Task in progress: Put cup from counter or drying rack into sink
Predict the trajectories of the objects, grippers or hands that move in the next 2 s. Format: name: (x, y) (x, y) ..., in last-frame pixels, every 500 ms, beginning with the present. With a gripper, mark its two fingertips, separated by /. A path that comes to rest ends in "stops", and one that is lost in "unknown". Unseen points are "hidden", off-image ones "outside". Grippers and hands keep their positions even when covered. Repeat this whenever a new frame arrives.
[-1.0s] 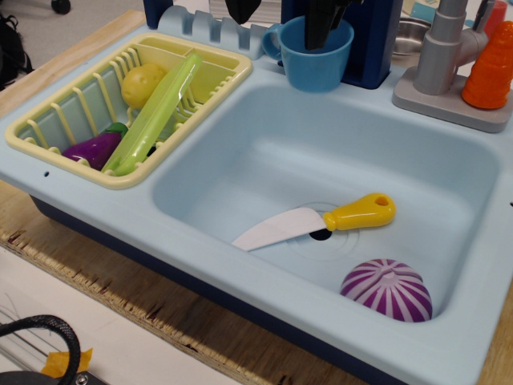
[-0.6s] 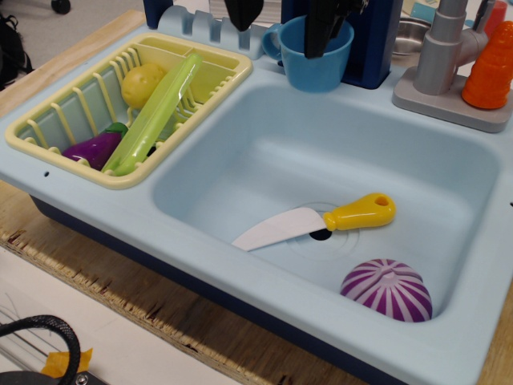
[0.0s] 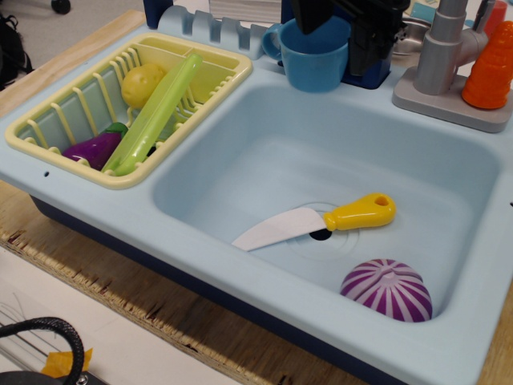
blue cup: (313, 53) (313, 53) (317, 55) (301, 63) (277, 116)
black robot gripper: (306, 34)/(357, 75) (312, 58)/(361, 100) (328, 87)/(341, 107) (317, 87)/(330, 106) (300, 137)/(313, 156)

